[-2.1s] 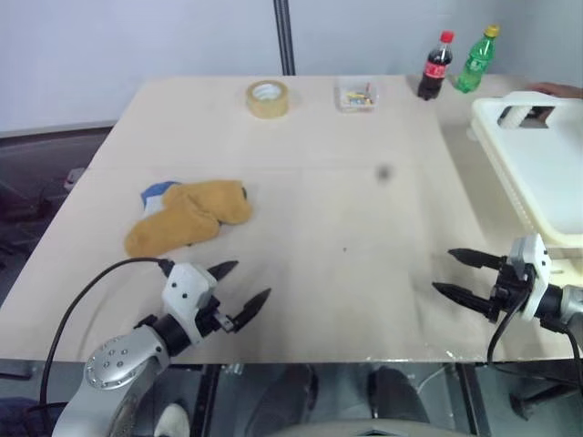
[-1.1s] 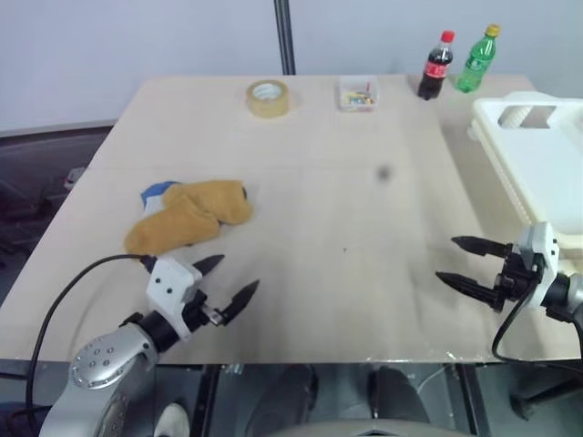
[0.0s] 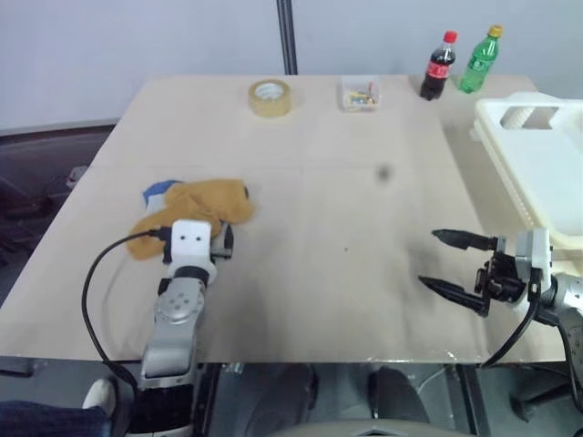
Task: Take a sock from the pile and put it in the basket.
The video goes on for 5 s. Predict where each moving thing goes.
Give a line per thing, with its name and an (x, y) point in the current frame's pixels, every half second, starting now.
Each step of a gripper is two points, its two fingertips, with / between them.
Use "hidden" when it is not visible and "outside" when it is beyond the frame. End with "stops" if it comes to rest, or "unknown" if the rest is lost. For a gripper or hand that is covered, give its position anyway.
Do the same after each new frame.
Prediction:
mustard yellow sock: (173, 228) (173, 228) (194, 220) (176, 213) (181, 200) (190, 204) (190, 204) (190, 204) (190, 204) (250, 211) (320, 218)
mustard yellow sock: (210, 199) (210, 199) (236, 199) (219, 195) (218, 179) (227, 177) stops
light grey sock: (180, 202) (180, 202) (208, 200) (193, 190) (194, 180) (202, 181) stops
blue sock: (180, 200) (180, 200) (209, 200) (199, 190) (197, 181) (203, 183) stops
dark green sock: (201, 212) (201, 212) (225, 214) (208, 207) (208, 193) (217, 193) stops
left gripper: (179, 224)/(229, 224) (195, 219)/(212, 221) (214, 218)/(224, 222) (196, 213)/(203, 214) (202, 196)/(213, 198) (206, 199)/(234, 203) (207, 198)/(244, 202) (210, 198)/(244, 203) (223, 197)/(230, 198) (281, 211)/(288, 213) (351, 226)/(356, 229)
right gripper: (431, 232)/(418, 278) (428, 232)/(414, 279) (426, 235)/(412, 281) (424, 235)/(410, 281) (419, 238)/(406, 284) (415, 244)/(402, 290) (414, 246)/(402, 291) (414, 247)/(402, 291) (416, 248)/(403, 291) (417, 241)/(403, 285) (420, 232)/(403, 276)

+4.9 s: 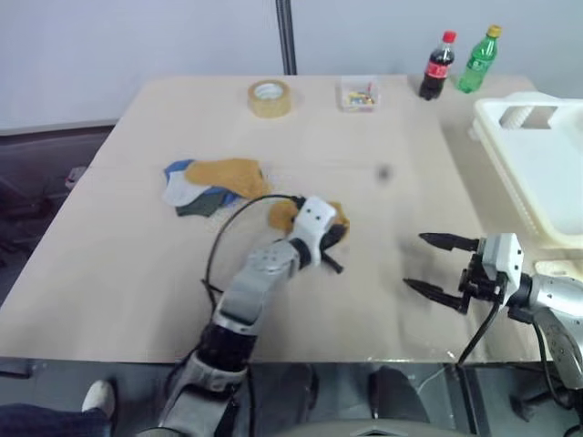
mustard yellow sock: (310, 218) (351, 216) (351, 212) (347, 214) (338, 212) (330, 210) (343, 229) (349, 246) (353, 252) stops
mustard yellow sock: (227, 177) (227, 176) (228, 175) (223, 177) (219, 179) (216, 180) (210, 183) (217, 181) (219, 180) (224, 178) (224, 176)
light grey sock: (202, 181) (202, 181) (201, 182) (194, 183) (192, 185) (189, 187) (181, 190) (189, 187) (190, 187) (197, 183) (199, 181)
blue sock: (203, 183) (203, 183) (202, 183) (196, 185) (194, 187) (192, 188) (185, 191) (193, 188) (194, 188) (199, 184) (201, 182)
dark green sock: (217, 193) (217, 193) (216, 193) (211, 195) (209, 197) (207, 198) (200, 202) (207, 199) (209, 198) (213, 195) (215, 193)
left gripper: (340, 225)/(345, 228) (371, 216)/(378, 221) (318, 176)/(335, 183) (322, 195)/(334, 203) (317, 212)/(326, 218) (313, 229)/(318, 233) (305, 236)/(310, 239) (288, 238)/(310, 253) (280, 245)/(309, 267) (236, 200)/(273, 209) (241, 186)/(274, 193)
right gripper: (418, 235)/(404, 280) (424, 218)/(401, 258) (418, 200)/(391, 233) (395, 199)/(366, 222) (380, 198)/(356, 215) (364, 197)/(345, 208) (376, 229)/(372, 233) (387, 249)/(381, 254) (407, 242)/(380, 256) (408, 218)/(387, 245) (404, 208)/(383, 238)

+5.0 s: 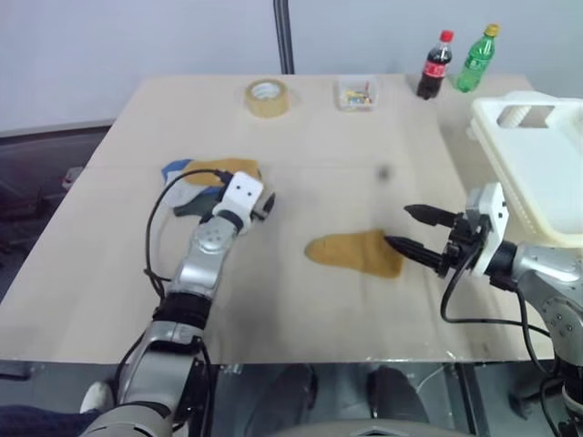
mustard yellow sock: (224, 176) (220, 173) (289, 179) (337, 181) (343, 181) (340, 181) (339, 182) (340, 191) (346, 228) (349, 249) (351, 249)
light grey sock: (199, 181) (196, 180) (199, 180) (196, 182) (191, 183) (188, 184) (186, 184) (182, 185) (192, 184) stops
blue sock: (201, 182) (198, 181) (201, 181) (199, 183) (194, 183) (190, 184) (189, 184) (185, 185) (195, 184) stops
dark green sock: (215, 193) (213, 192) (215, 192) (212, 193) (208, 194) (205, 195) (204, 195) (200, 196) (209, 195) stops
left gripper: (241, 186)/(274, 193) (244, 185)/(255, 189) (316, 183)/(321, 186) (359, 182)/(372, 187) (339, 178)/(357, 186) (298, 174)/(313, 179) (307, 180)/(311, 183) (307, 193)/(311, 196) (308, 230)/(313, 234) (309, 256)/(321, 263) (306, 253)/(332, 265)
right gripper: (404, 208)/(383, 238) (404, 207)/(383, 238) (403, 206)/(382, 235) (410, 198)/(386, 224) (404, 191)/(378, 209) (387, 189)/(362, 196) (373, 191)/(366, 194) (372, 195)/(367, 198) (385, 227)/(381, 231) (386, 244)/(378, 253) (380, 231)/(361, 252)

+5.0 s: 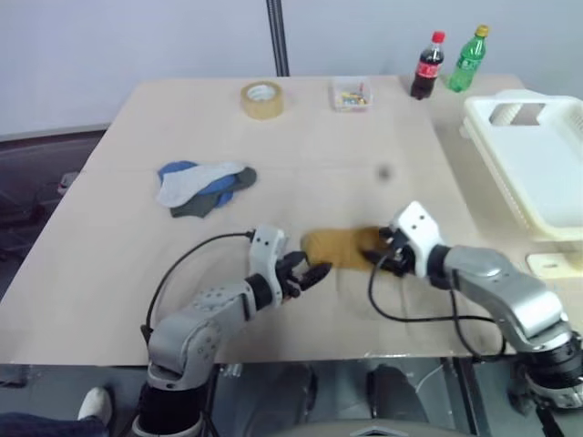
mustard yellow sock: (353, 252) (358, 252) (358, 252) (358, 251) (368, 247) stops
mustard yellow sock: (351, 249) (355, 249) (353, 249) (353, 246) (361, 240) (368, 238) (370, 242) stops
left gripper: (306, 253)/(332, 265) (297, 239)/(317, 242) (333, 249)/(340, 253) (348, 247)/(353, 250) (359, 243)/(363, 247) (370, 245)/(375, 249) (377, 255)/(381, 258) (375, 260)/(381, 266) (338, 254)/(351, 270) (322, 218)/(339, 243) (320, 207)/(338, 233)
right gripper: (380, 231)/(361, 252) (380, 231)/(360, 251) (373, 230)/(354, 249) (372, 229)/(353, 250) (379, 229)/(361, 252) (393, 217)/(374, 243) (393, 203)/(367, 231) (391, 223)/(361, 247) (396, 236)/(364, 256) (395, 238)/(368, 251) (378, 247)/(372, 250)

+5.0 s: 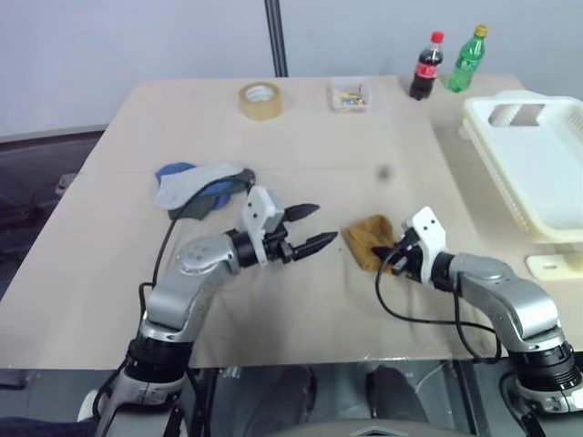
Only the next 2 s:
mustard yellow sock: (372, 245) (478, 153) (559, 143) (548, 174) (548, 174)
mustard yellow sock: (371, 242) (477, 150) (559, 141) (553, 172) (553, 172)
left gripper: (320, 207)/(338, 233) (331, 209)/(347, 238) (339, 205)/(356, 236) (331, 208)/(347, 238) (302, 211)/(321, 235)
right gripper: (378, 247)/(372, 250) (475, 157)/(470, 161) (560, 137)/(554, 141) (542, 160)/(533, 170) (445, 198)/(424, 225)

